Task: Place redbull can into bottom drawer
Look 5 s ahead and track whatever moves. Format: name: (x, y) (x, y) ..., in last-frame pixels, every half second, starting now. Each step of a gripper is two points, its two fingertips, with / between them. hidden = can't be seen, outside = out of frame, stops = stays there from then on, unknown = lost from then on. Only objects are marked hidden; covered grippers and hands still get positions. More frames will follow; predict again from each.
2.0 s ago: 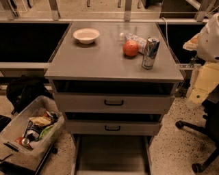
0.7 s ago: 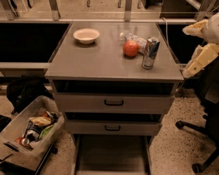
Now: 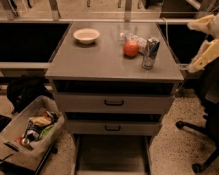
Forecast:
robot gripper with yellow fingers: (190, 70)/(188, 25) (198, 62)/(197, 16) (190, 58)/(188, 16) (172, 58)/(171, 21) (155, 57)/(154, 26) (153, 61)/(152, 32) (151, 65)/(149, 38) (146, 61)/(147, 41) (145, 57)/(146, 43) (145, 56)/(147, 44) (146, 58)/(148, 45)

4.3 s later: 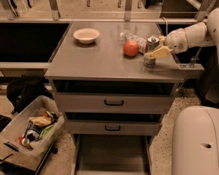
Red Bull can: (151, 51) (152, 52) (153, 54) (160, 52) (179, 44) (195, 48) (201, 74) (194, 82) (175, 99) (150, 121) (136, 133)
robot gripper with yellow fingers: (145, 56)/(146, 43) (146, 57)/(148, 44) (147, 59)/(149, 45) (153, 58)/(154, 45) (169, 52)/(170, 37) (181, 59)/(183, 41) (189, 84)/(190, 66) (181, 92)/(182, 75) (163, 108)/(164, 92) (141, 129)/(141, 113) (128, 140)/(129, 126)

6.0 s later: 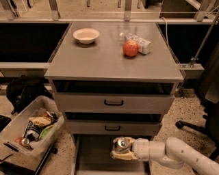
Red Bull can: (120, 148) (118, 150) (117, 151) (117, 151) (120, 148) (124, 147) (127, 147) (129, 148) (131, 149) (131, 150) (130, 153)
robot gripper with yellow fingers: (112, 153)/(114, 141) (111, 156)/(113, 143) (111, 159)/(113, 146) (111, 158)/(114, 145) (114, 154)/(117, 142) (118, 153)/(121, 142) (120, 152)/(124, 142) (123, 152)/(126, 143) (125, 152)/(129, 143) (125, 155)/(128, 146) (125, 158)/(129, 149)

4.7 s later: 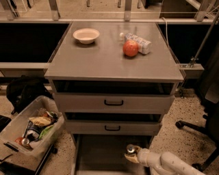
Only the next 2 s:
Red Bull can: (130, 151) (130, 154) stops
robot gripper with yellow fingers: (125, 156)/(128, 146) (125, 158)/(129, 149) stops

